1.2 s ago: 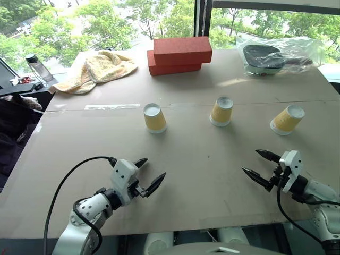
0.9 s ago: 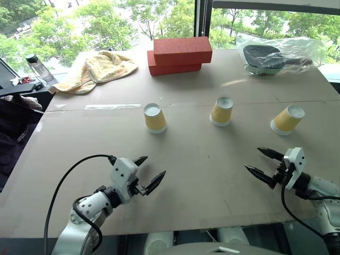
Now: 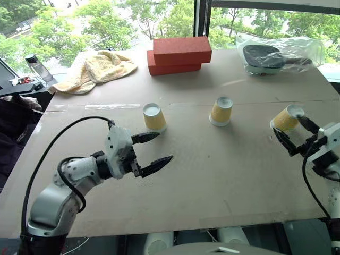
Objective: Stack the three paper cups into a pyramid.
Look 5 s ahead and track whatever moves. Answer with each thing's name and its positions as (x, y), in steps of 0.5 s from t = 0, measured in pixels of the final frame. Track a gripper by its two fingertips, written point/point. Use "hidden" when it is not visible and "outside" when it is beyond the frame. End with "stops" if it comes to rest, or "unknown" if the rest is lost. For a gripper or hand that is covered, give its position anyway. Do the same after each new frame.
yellow paper cup: (287, 120) (288, 120) (285, 120) (248, 128) (200, 139) (199, 141) stops
yellow paper cup: (221, 112) (221, 112) (221, 112) (221, 112) (221, 112) (221, 112) (221, 112) (223, 116) (227, 124) (226, 137) (224, 140)
left gripper: (160, 133)/(173, 156) (164, 123)/(174, 150) (164, 118)/(173, 147) (158, 116)/(165, 147) (147, 119)/(152, 151) (140, 127)/(145, 158) (139, 122)/(144, 152) (140, 121)/(145, 149) (141, 121)/(147, 151) (145, 125)/(150, 155) (146, 123)/(153, 152)
right gripper: (295, 115)/(273, 127) (304, 107)/(281, 113) (297, 108)/(278, 112) (257, 114)/(240, 123) (203, 122)/(191, 140) (210, 109)/(197, 132) (227, 94)/(211, 111) (231, 99)/(216, 112) (234, 108)/(220, 120) (231, 120)/(220, 134) (230, 123)/(218, 140)

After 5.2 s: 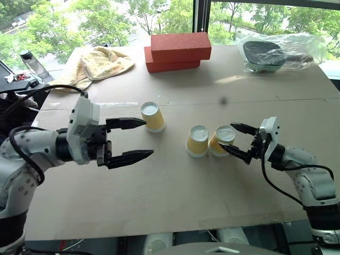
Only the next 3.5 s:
yellow paper cup: (154, 118) (154, 118) (155, 117) (163, 113) (193, 109) (220, 110) (221, 118) (222, 122)
left gripper: (147, 122)/(154, 151) (133, 104)/(152, 121) (143, 103)/(161, 113) (155, 102)/(170, 111) (188, 95)/(200, 109) (218, 92)/(228, 110) (221, 100)/(230, 123) (221, 100)/(233, 128)
right gripper: (230, 124)/(218, 142) (245, 113)/(233, 134) (249, 112)/(238, 135) (251, 113)/(240, 136) (256, 115)/(245, 139) (261, 116)/(250, 139) (264, 116)/(251, 139) (266, 117)/(252, 140)

